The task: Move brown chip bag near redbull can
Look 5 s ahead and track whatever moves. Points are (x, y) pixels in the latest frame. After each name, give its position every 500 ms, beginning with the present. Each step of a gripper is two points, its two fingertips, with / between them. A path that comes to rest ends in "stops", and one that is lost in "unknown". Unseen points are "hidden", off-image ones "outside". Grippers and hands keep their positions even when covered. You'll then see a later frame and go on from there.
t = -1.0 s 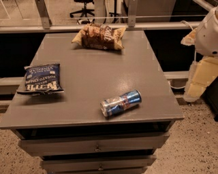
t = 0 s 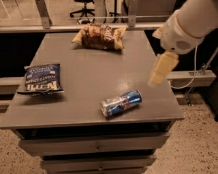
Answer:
brown chip bag: (99, 37) (99, 37) (99, 37) (99, 37) (99, 37) (99, 37) (99, 37) (99, 37) (99, 37) (101, 38) (104, 37)
robot gripper: (151, 85)/(153, 35) (136, 75)/(140, 28) (127, 70)/(134, 27) (119, 67)/(131, 28) (110, 61)/(124, 28) (101, 54)/(115, 28) (94, 50)/(107, 27) (94, 47)/(104, 29) (99, 44)/(104, 34) (105, 38)/(108, 33) (109, 36)/(113, 30)

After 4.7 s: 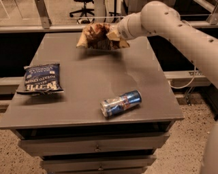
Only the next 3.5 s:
brown chip bag: (102, 37) (104, 37) (108, 42) (113, 53) (116, 65) (118, 71) (117, 73) (117, 74)
robot gripper: (107, 35)/(110, 31) (110, 36)/(114, 30) (115, 40)/(119, 33) (120, 49)/(124, 41) (124, 61)/(127, 52) (126, 70)/(129, 57) (130, 81)/(129, 55) (132, 88)/(129, 54)

